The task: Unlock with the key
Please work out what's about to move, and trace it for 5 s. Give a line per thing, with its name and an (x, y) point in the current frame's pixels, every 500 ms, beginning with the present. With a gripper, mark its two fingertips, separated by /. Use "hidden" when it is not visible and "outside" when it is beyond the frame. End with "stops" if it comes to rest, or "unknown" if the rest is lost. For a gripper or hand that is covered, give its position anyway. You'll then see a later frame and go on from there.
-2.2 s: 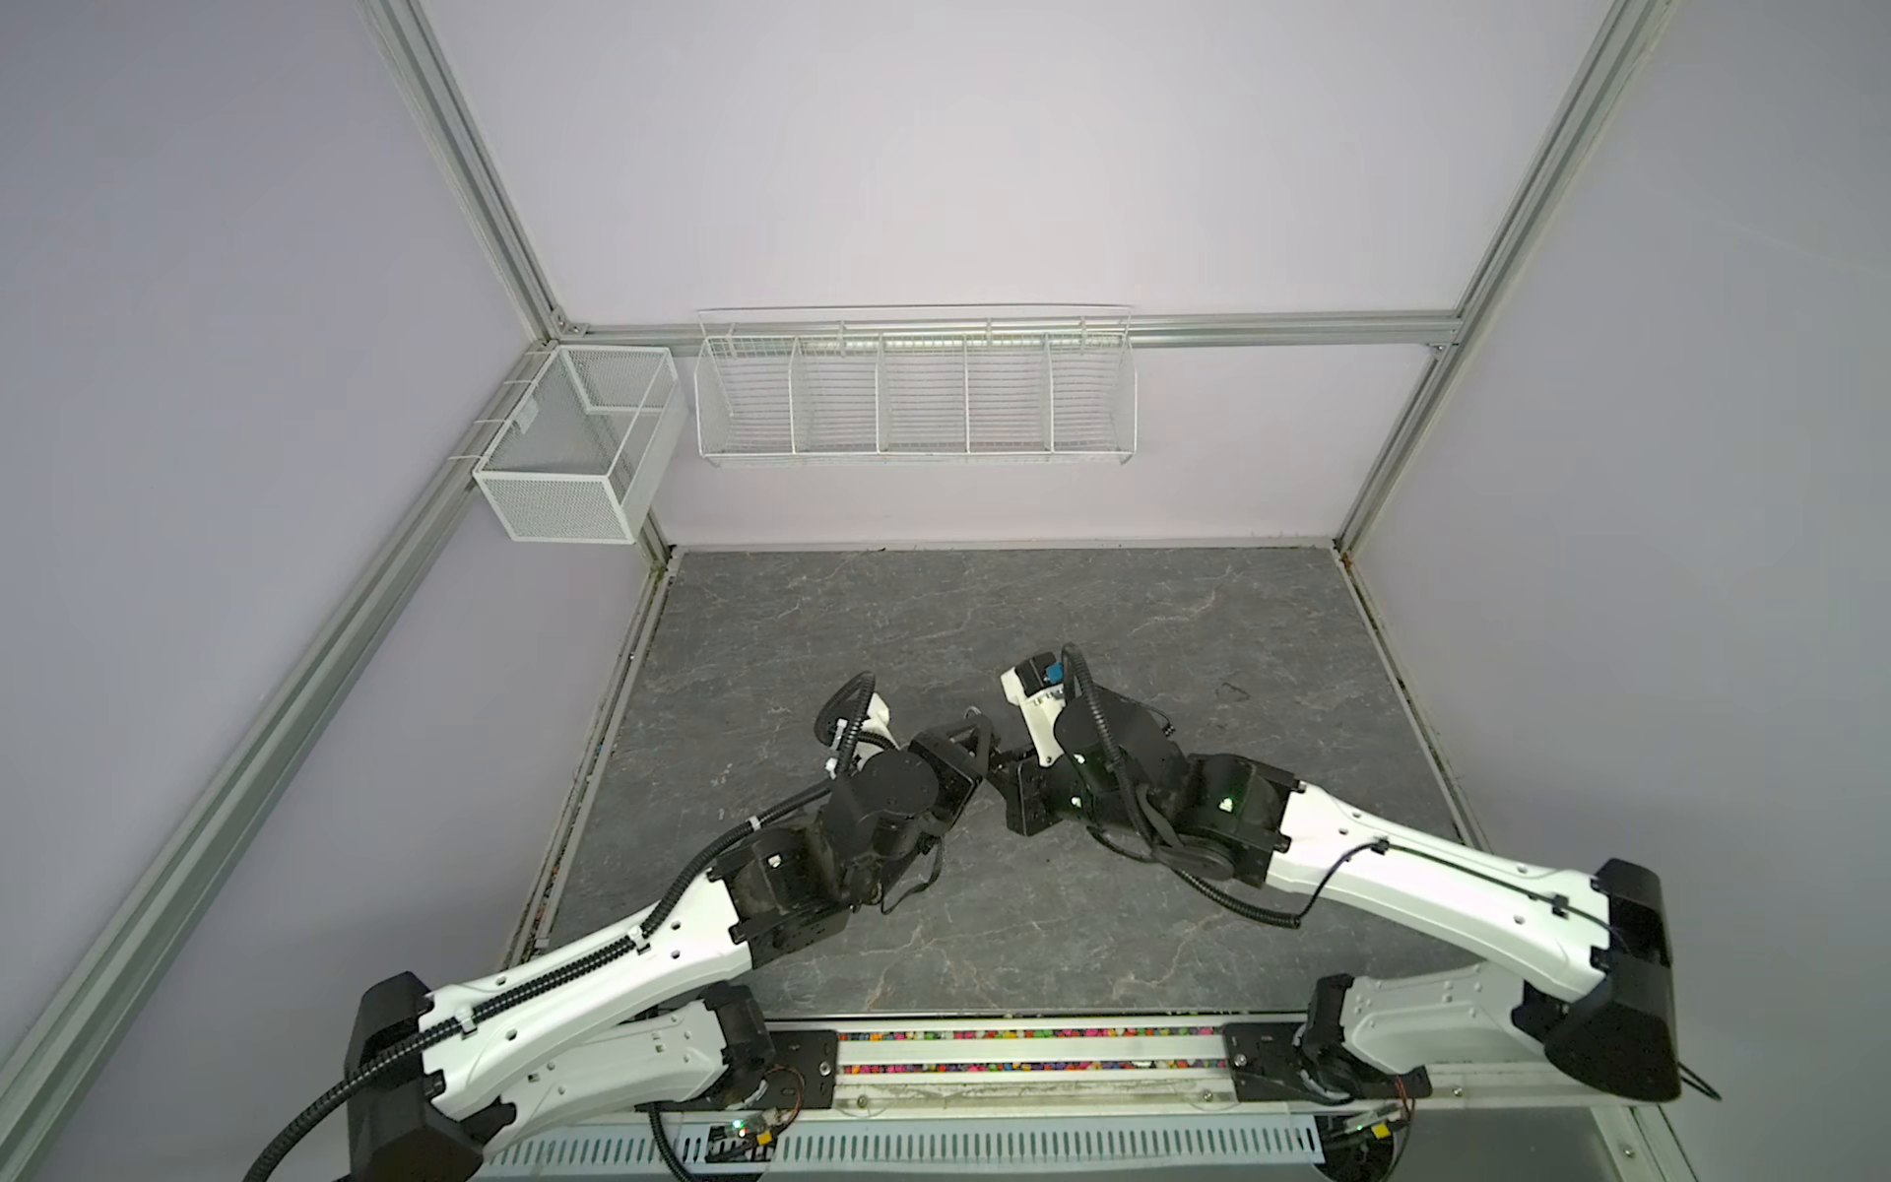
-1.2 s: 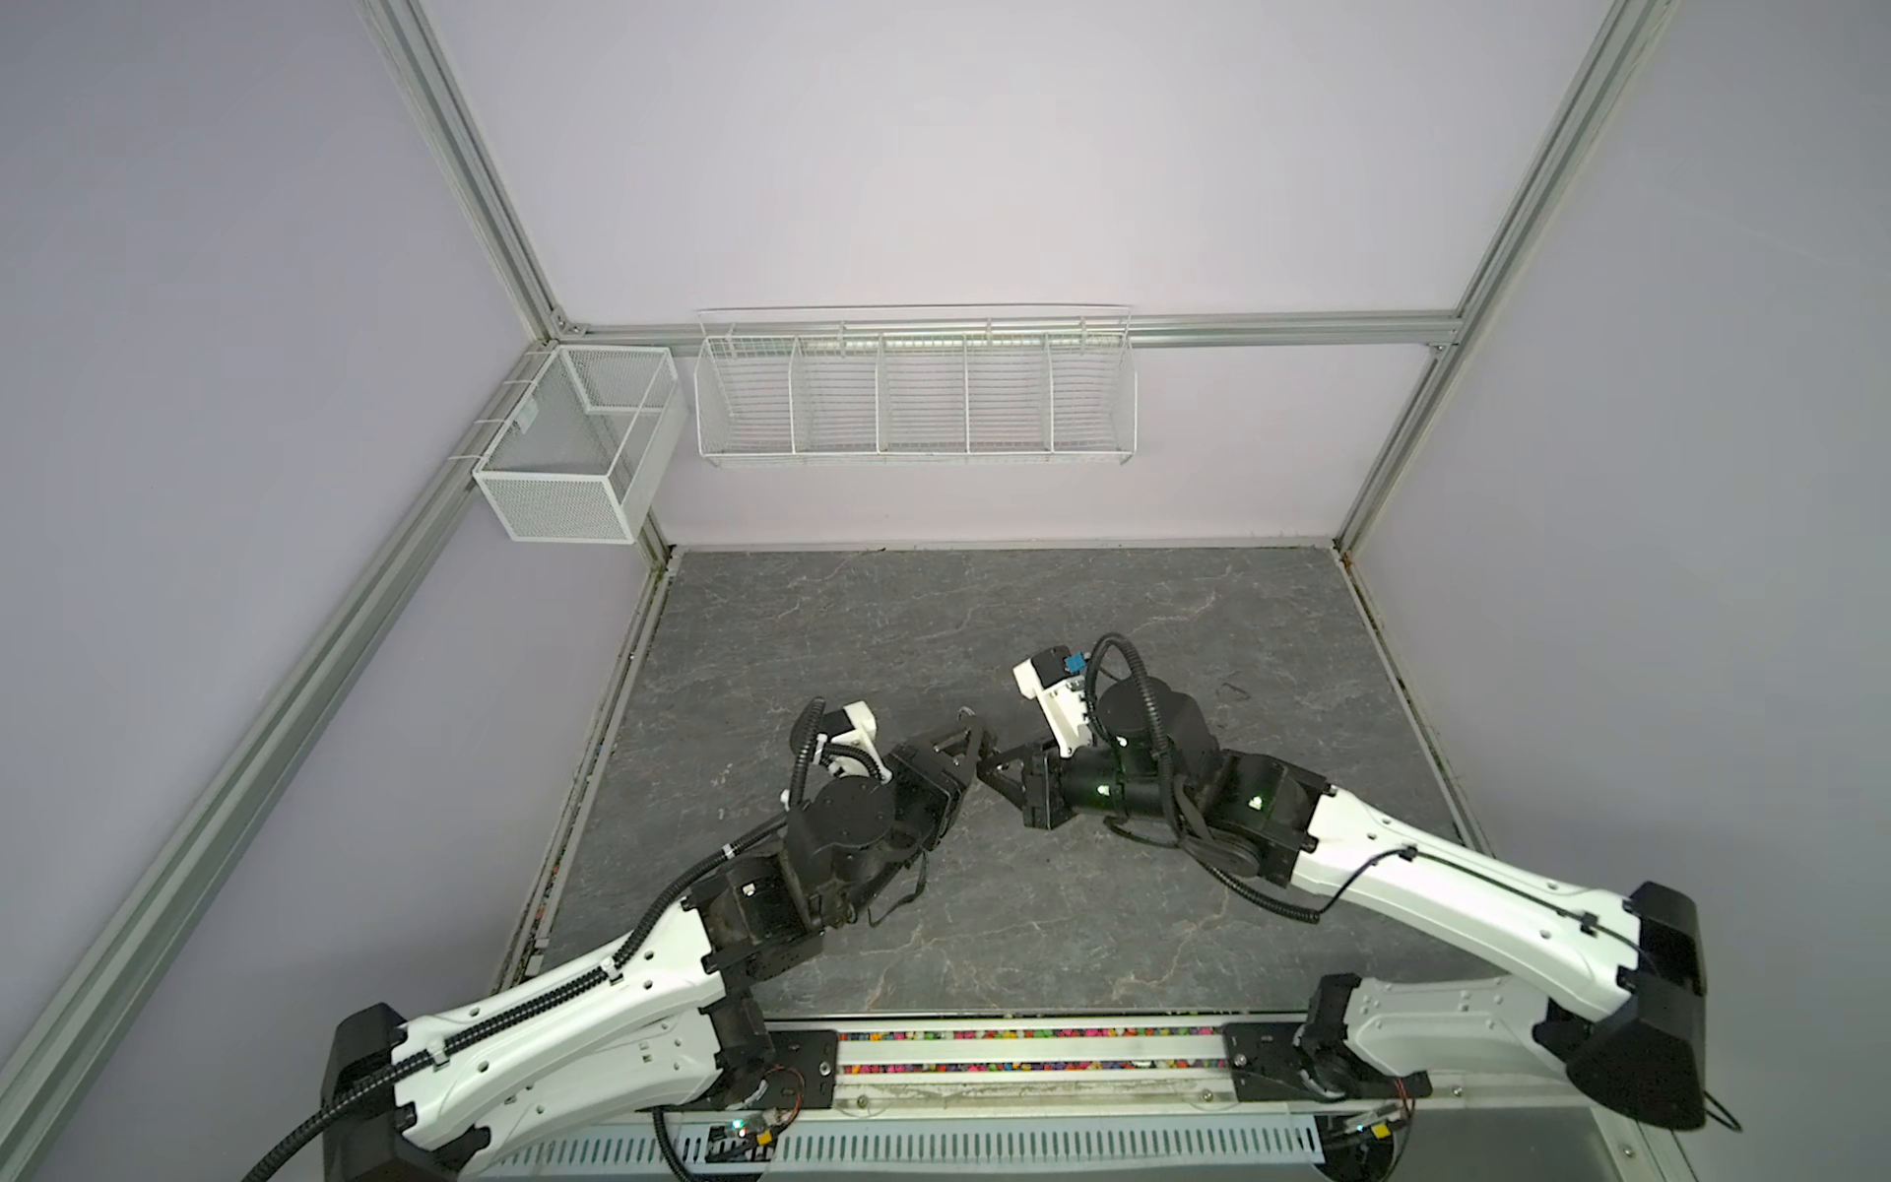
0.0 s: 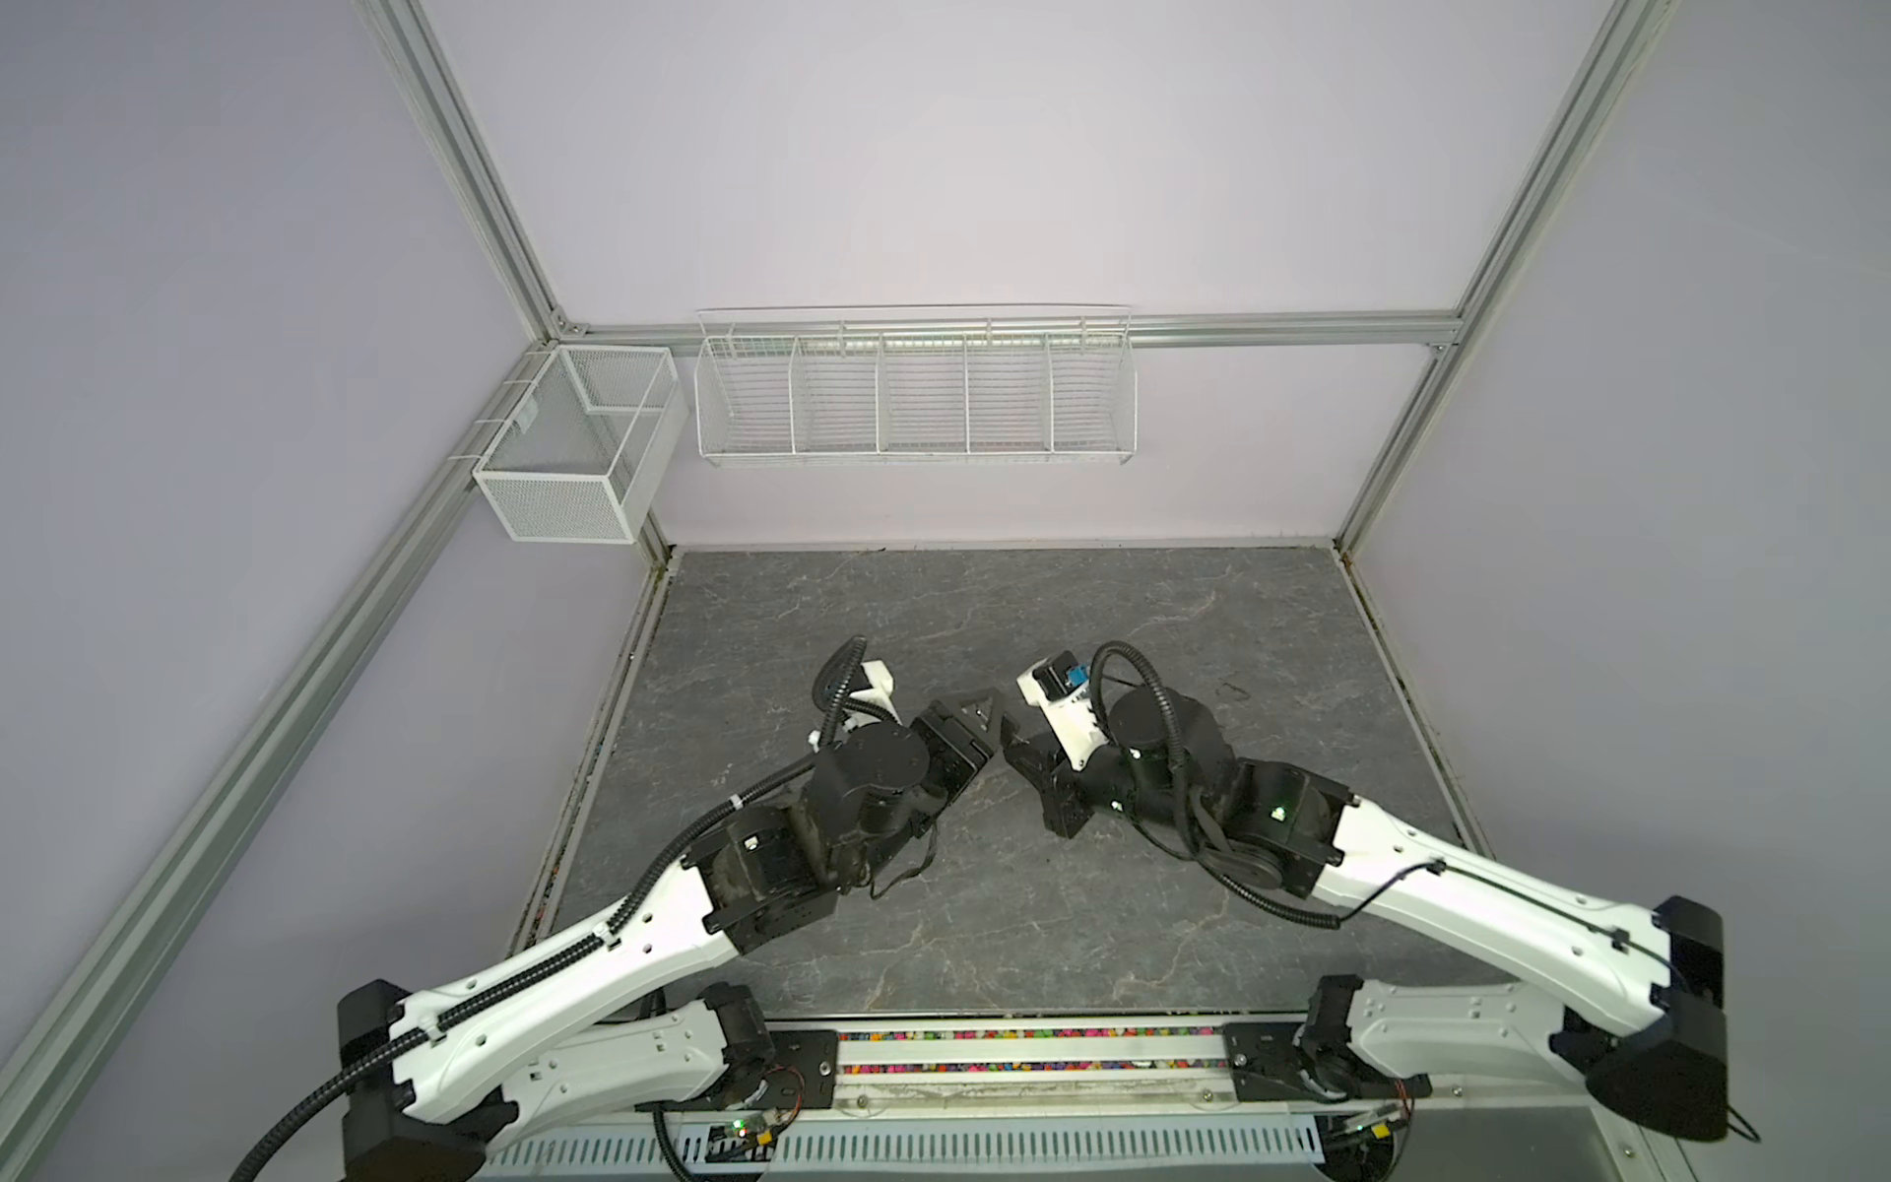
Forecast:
small black padlock: (987, 715) (990, 706) (987, 705) (983, 704) (981, 703) (980, 700) (976, 697) (972, 689) (969, 679) stops
left gripper: (993, 718)/(975, 703) (1004, 709)/(987, 694) (1001, 707)/(984, 694) (998, 705)/(980, 694) (996, 703)/(978, 694) (994, 700)/(977, 691) (992, 696)/(974, 688) (991, 687)/(971, 680) (990, 677)/(969, 671) stops

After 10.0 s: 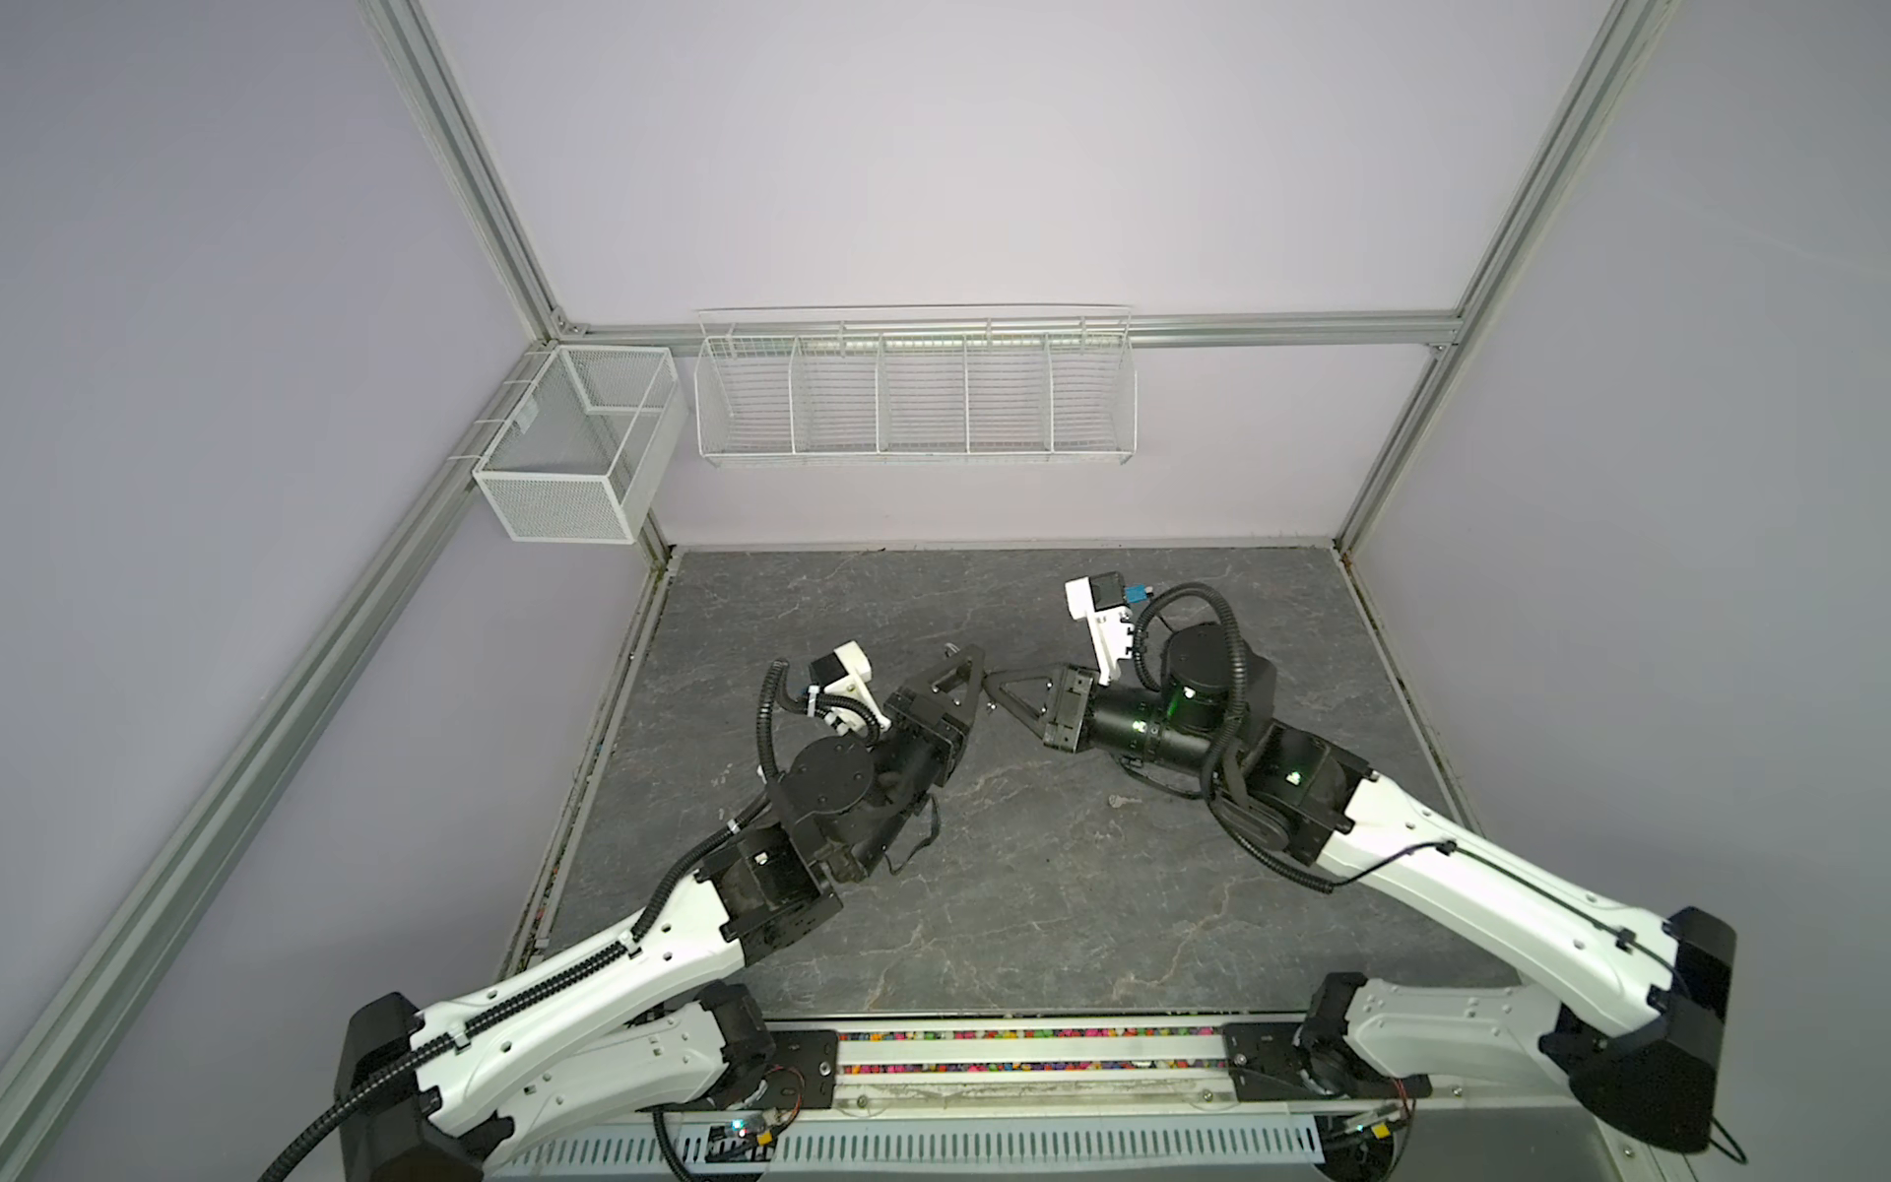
right gripper: (984, 689)/(990, 674) (990, 694)/(1008, 677) (987, 718)/(1008, 697) (999, 721)/(1010, 710) (997, 714)/(1006, 705) (998, 707)/(1007, 699) stops

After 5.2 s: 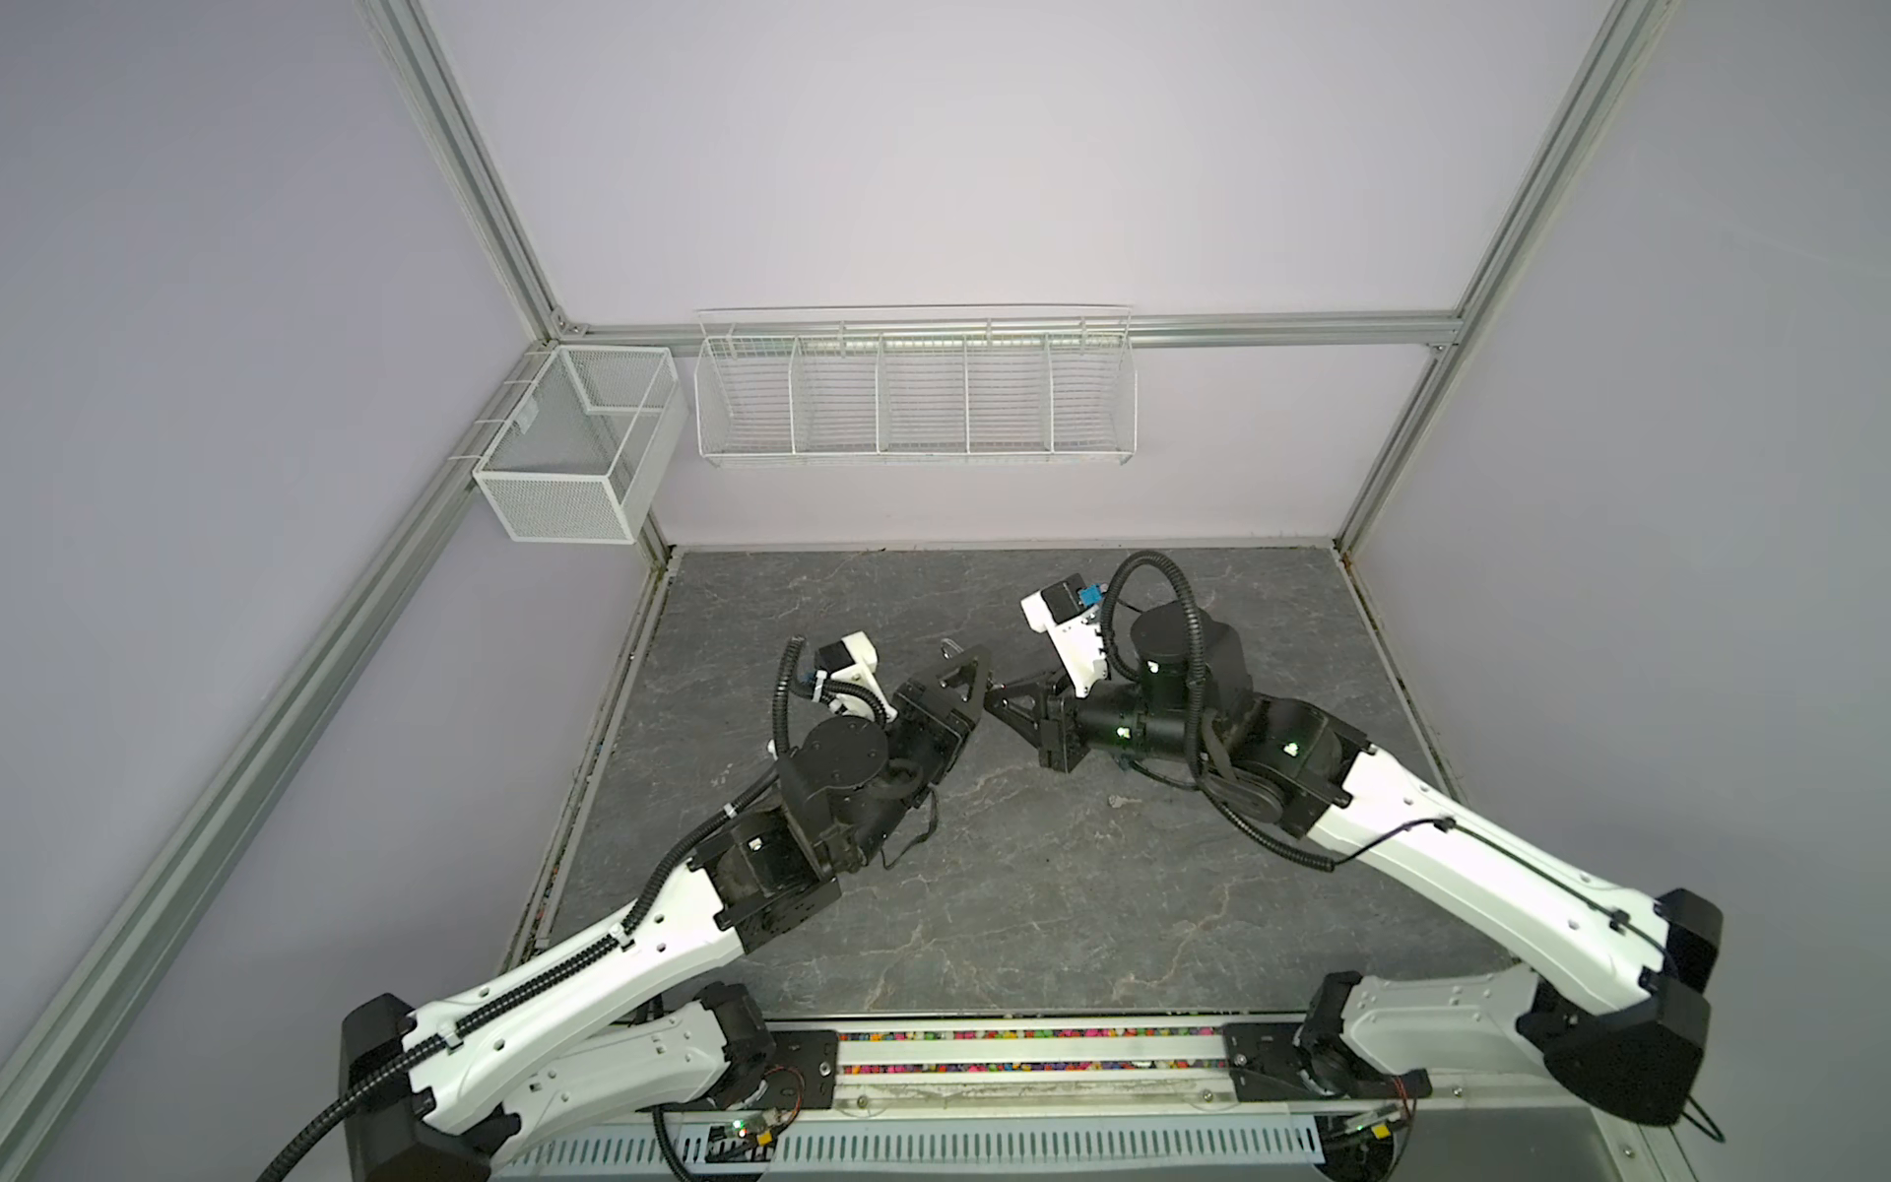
small black padlock: (957, 659) (956, 673) hidden hidden (1031, 742) (1035, 736) (1036, 740) (1035, 745) (1037, 745) hidden hidden
left gripper: (978, 665)/(960, 659) (980, 681)/(958, 677) (1004, 725)/(986, 719) (1025, 748)/(1010, 738) (1034, 748)/(1019, 736) (1044, 742)/(1029, 730) (1045, 742)/(1031, 733) (1044, 745)/(1029, 736) (1046, 745)/(1031, 739) (1052, 799)/(1033, 793) (1040, 804)/(1015, 798)
right gripper: (984, 703)/(996, 689) (1007, 712)/(1038, 699) (1006, 722)/(1024, 701) (1014, 728)/(1007, 695) (1043, 736)/(1025, 691) (1071, 754)/(1054, 720) (1081, 744)/(1065, 718) (1045, 742)/(1038, 718) (1055, 745)/(1046, 718) (1125, 745)/(1121, 717) (1121, 756)/(1125, 727)

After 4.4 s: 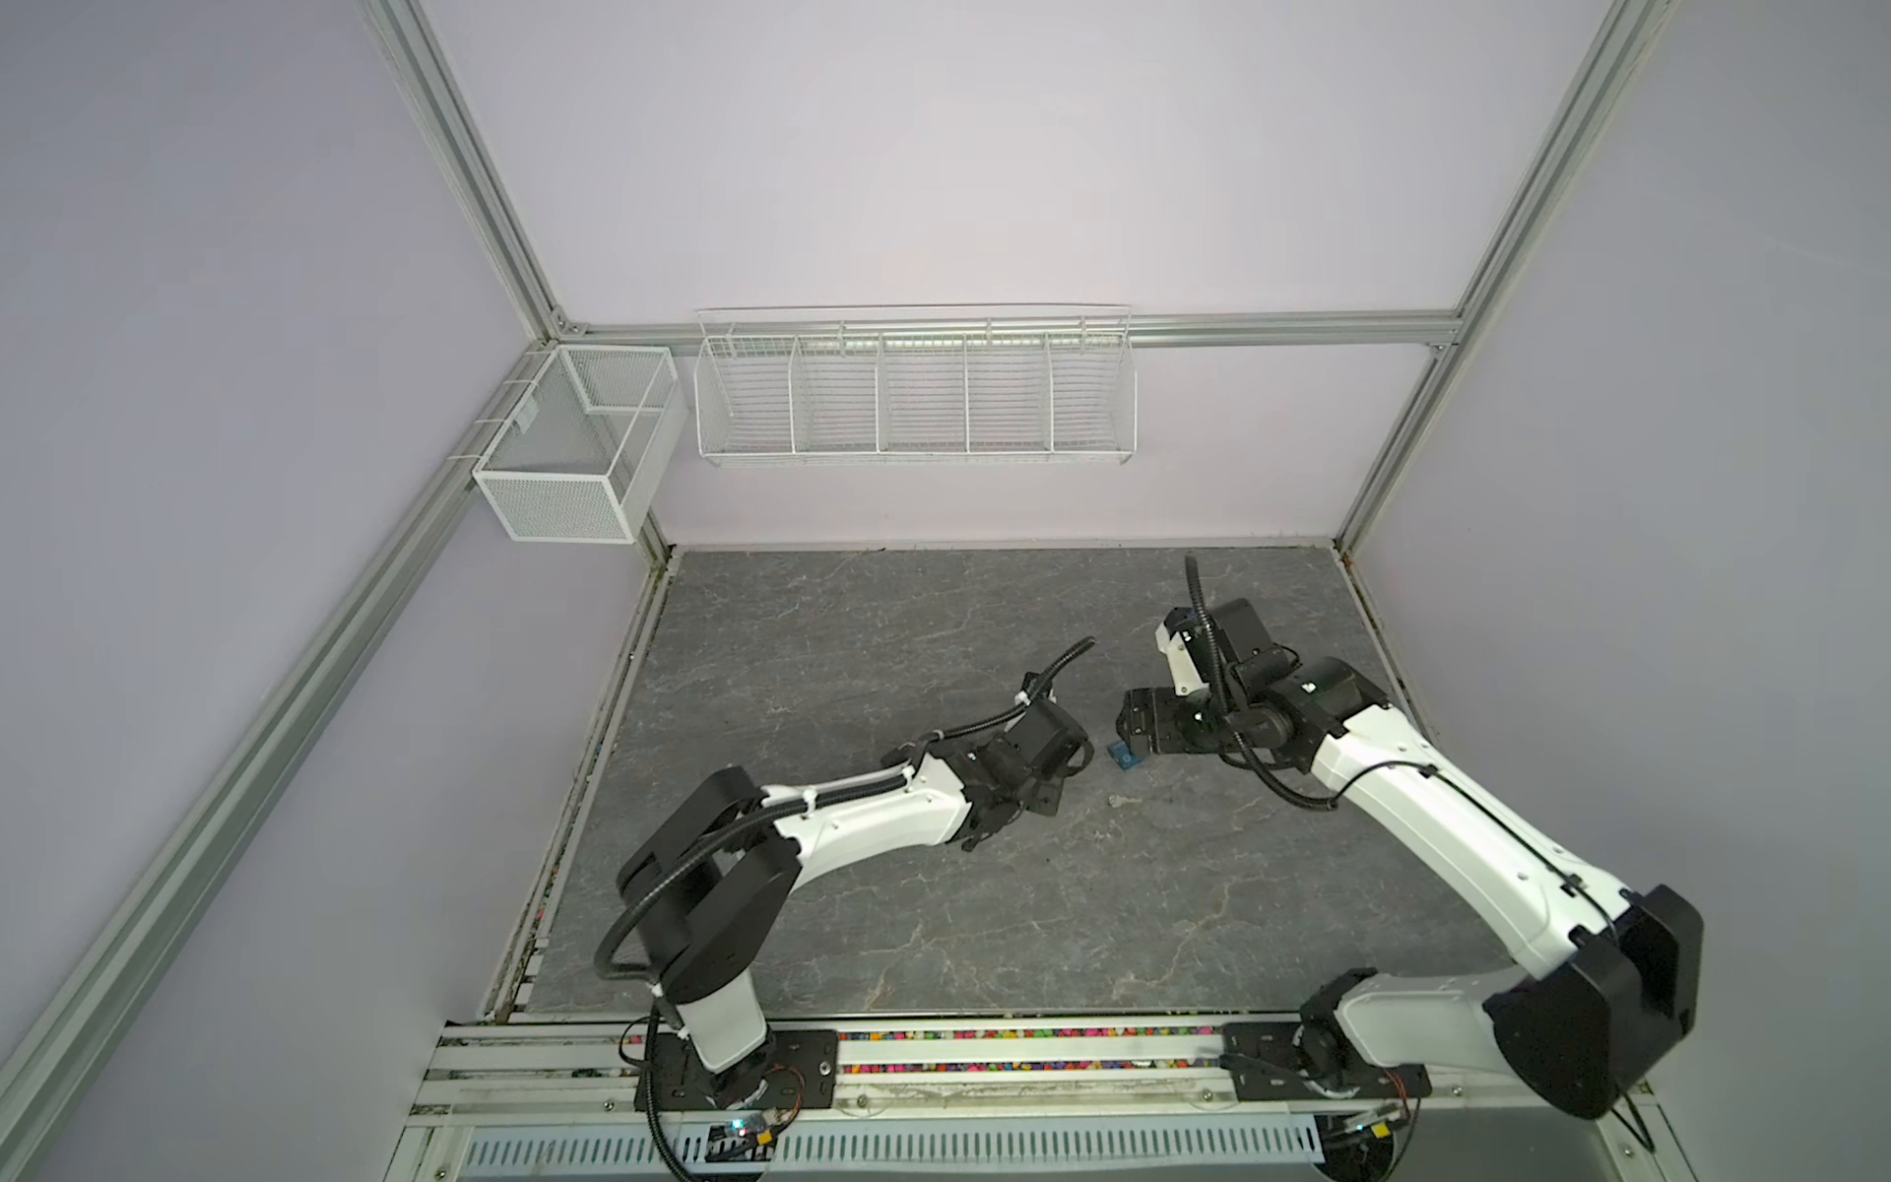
small silver key: (1120, 801) (1120, 801) (1120, 801) hidden hidden hidden hidden hidden (1008, 756) (1005, 754) (1016, 737)
left gripper: (1055, 798)/(1037, 792) (1040, 804)/(1016, 798) (1040, 807)/(1008, 798) (996, 783)/(972, 777) (981, 783)/(957, 777) (982, 782)/(960, 774) (988, 772)/(972, 755) (1005, 751)/(985, 736) (1007, 756)/(1004, 721) (1008, 749)/(1008, 723) (1016, 731)/(1014, 707)
right gripper: (1126, 742)/(1120, 715) (1123, 756)/(1126, 727) (1114, 756)/(1123, 727) (1087, 798)/(1096, 771) (1087, 798)/(1093, 777) (1084, 795)/(1090, 783) (1077, 793)/(1082, 780) (1054, 781)/(1055, 766) (1020, 768)/(1028, 756) (1011, 765)/(1020, 751) (1023, 747)/(1032, 730)

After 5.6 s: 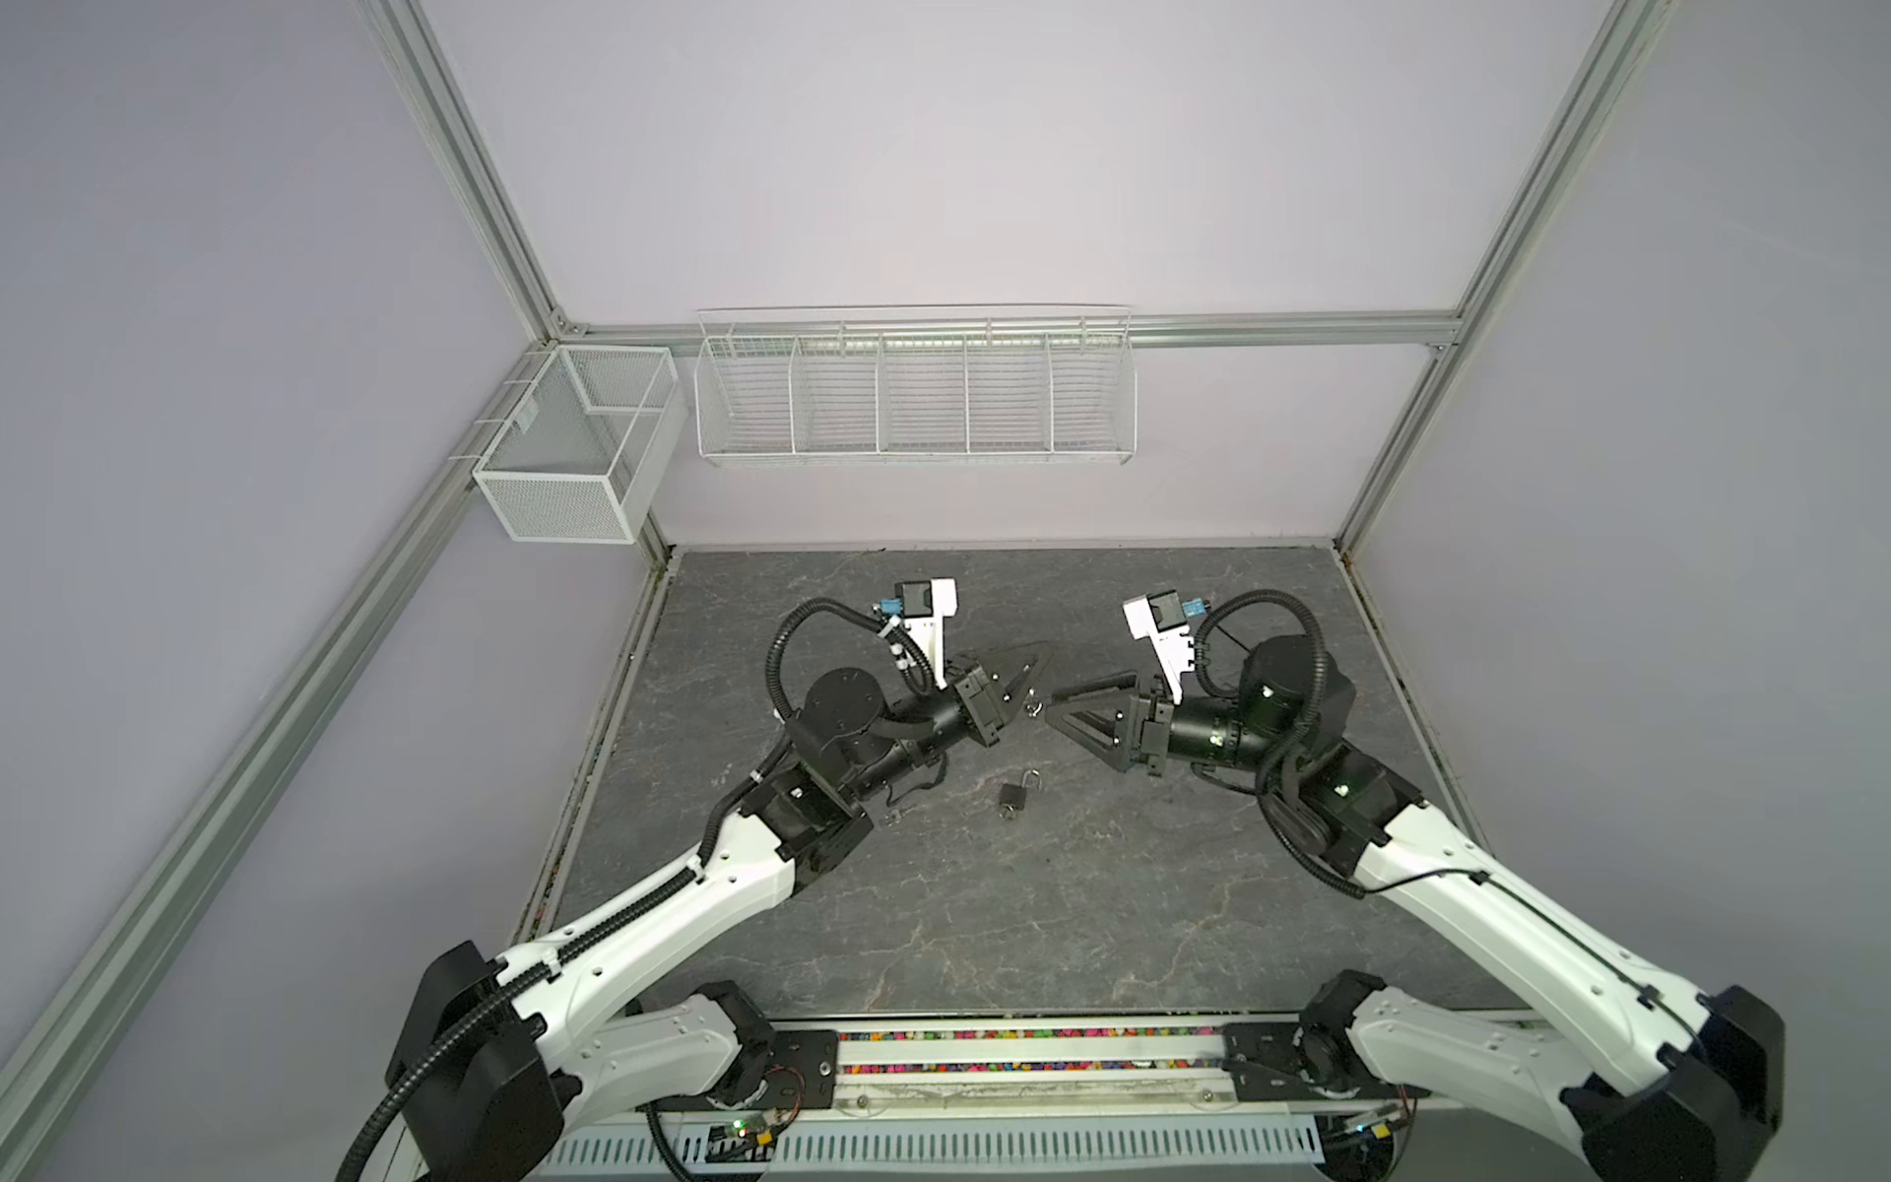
small silver key: (1037, 706) (1029, 686) (1022, 675) (1022, 667) (1022, 665) (1022, 661) (1032, 657) (1126, 689) (1190, 731) (1223, 772) (1229, 780)
left gripper: (1037, 700)/(1031, 665) (1026, 683)/(1044, 624) (1019, 673)/(1034, 613) (1017, 667)/(1031, 605) (1019, 662)/(1031, 603) (1019, 658)/(1030, 603) (1025, 630)/(1020, 603) (1066, 661)/(1066, 640) (1109, 714)/(1102, 694) (1150, 767)/(1122, 754) (1152, 780)/(1120, 768)
right gripper: (1046, 715)/(1055, 694) (1035, 707)/(1035, 690) (1024, 696)/(1028, 681) (1016, 691)/(1026, 676) (1013, 689)/(1028, 671) (1011, 682)/(1025, 668) (1027, 676)/(1035, 666) (1121, 713)/(1129, 702) (1185, 756)/(1194, 746) (1219, 796)/(1228, 787) (1226, 804)/(1235, 795)

